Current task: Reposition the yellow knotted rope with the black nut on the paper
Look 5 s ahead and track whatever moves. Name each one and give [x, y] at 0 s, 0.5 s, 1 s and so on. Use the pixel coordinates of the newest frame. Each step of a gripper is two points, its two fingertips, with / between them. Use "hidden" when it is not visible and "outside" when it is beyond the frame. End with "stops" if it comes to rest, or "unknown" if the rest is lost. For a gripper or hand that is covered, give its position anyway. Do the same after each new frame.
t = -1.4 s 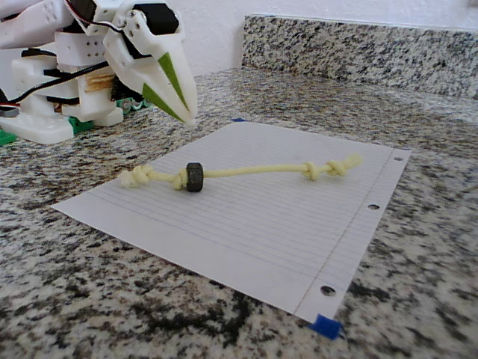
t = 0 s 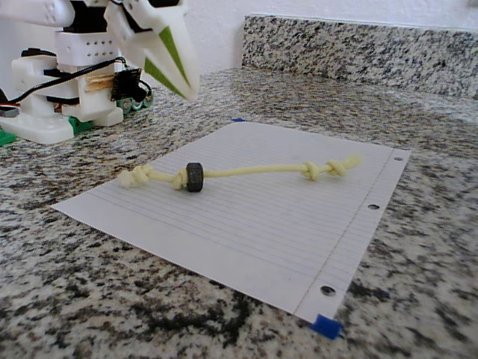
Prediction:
yellow knotted rope with black nut: [236, 172] [236, 172] [236, 172] [237, 172] [238, 173] [238, 173] [239, 174] [241, 176] [241, 160] [239, 132] [191, 120]
white robot gripper: [189, 100]/[196, 99] [168, 115]/[174, 115] [147, 129]/[152, 131] [143, 146]/[147, 152] [143, 165]/[148, 173] [143, 180]/[148, 190] [146, 182]/[151, 188] [148, 185]/[155, 197] [151, 158]/[164, 167] [154, 109]/[176, 111] outside

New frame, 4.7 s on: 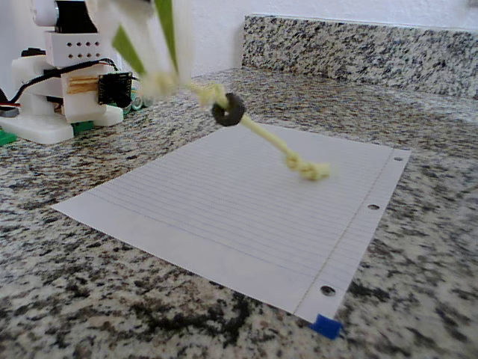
yellow knotted rope with black nut: [239, 121] [159, 120] [142, 119] [141, 118] [156, 125] [181, 135] [201, 146] [203, 161] stops
white robot gripper: [155, 90]/[181, 88] outside outside [200, 26]/[207, 19] [210, 38]/[217, 31] [227, 58]/[233, 53] [241, 73]/[248, 68] [245, 68]/[257, 61] [215, 79]/[244, 65] [165, 120]/[194, 114] [146, 160]/[169, 166]

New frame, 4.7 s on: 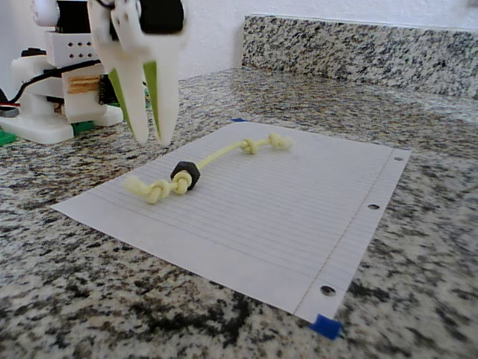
yellow knotted rope with black nut: [204, 164] [204, 164] [204, 164] [204, 164] [204, 163] [197, 139] [190, 115] [138, 104] [75, 97] [61, 96] [82, 100]
white robot gripper: [142, 144]/[165, 146] [149, 170]/[171, 180] [152, 181]/[174, 194] [150, 186]/[169, 199] [146, 190]/[159, 201] outside outside outside outside outside outside

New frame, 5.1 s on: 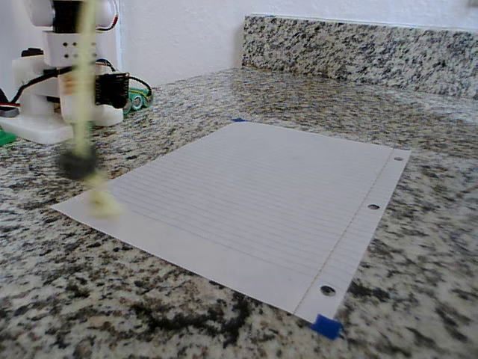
yellow knotted rope with black nut: [86, 101] [135, 126] [185, 151] [235, 176] stops
white robot gripper: outside outside outside [266, 73]/[272, 63] [235, 105]/[242, 97] [205, 137]/[213, 131] [179, 162]/[188, 158] [173, 162]/[180, 159] [167, 162]/[173, 160] [170, 154]/[176, 152] [174, 146]/[179, 144]

